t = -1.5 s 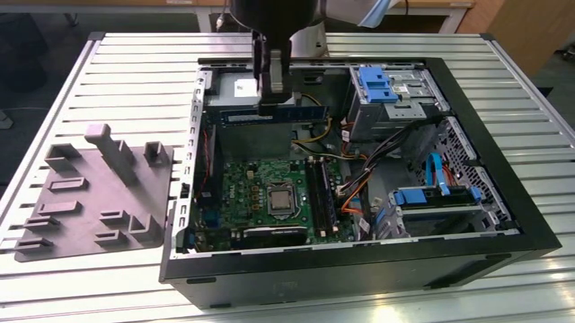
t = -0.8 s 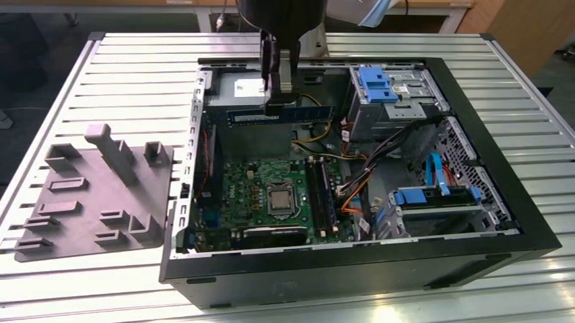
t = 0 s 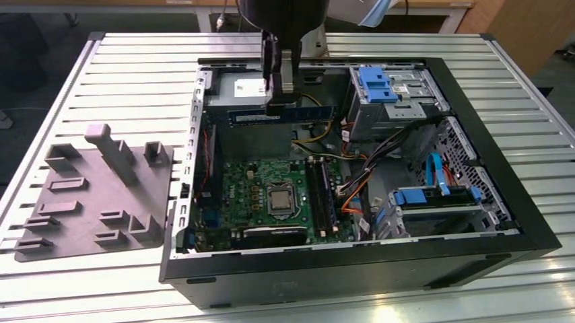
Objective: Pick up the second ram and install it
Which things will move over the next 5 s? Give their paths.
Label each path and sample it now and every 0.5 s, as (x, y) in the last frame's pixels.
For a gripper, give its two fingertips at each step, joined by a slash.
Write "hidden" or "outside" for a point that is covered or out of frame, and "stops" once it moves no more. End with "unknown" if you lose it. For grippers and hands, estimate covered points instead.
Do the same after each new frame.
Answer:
blue RAM stick: (282, 115) (286, 116) (289, 116) (292, 118) (294, 119) (295, 121) (295, 122) stops
gripper: (274, 116)/(274, 117) (278, 116)/(278, 117) (283, 116)/(283, 117) (286, 118)/(286, 119) (288, 120)/(288, 121) (288, 122)/(288, 123) (288, 123)/(288, 124) stops

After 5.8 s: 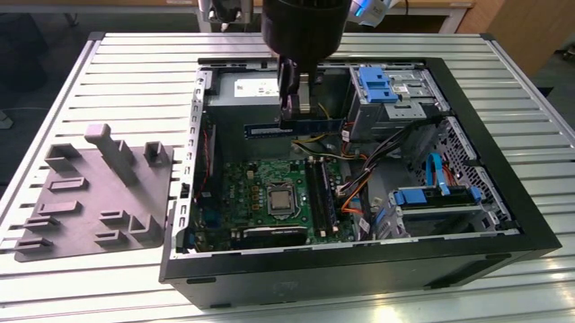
blue RAM stick: (295, 128) (294, 130) (294, 131) (294, 133) (294, 134) (294, 135) (294, 136) (294, 137) stops
gripper: (287, 129)/(288, 130) (287, 131)/(287, 132) (287, 132)/(287, 133) (287, 133)/(287, 134) (287, 135)/(287, 136) (287, 136)/(287, 137) (288, 136)/(288, 137) (289, 138)/(289, 139) (289, 140)/(289, 141) stops

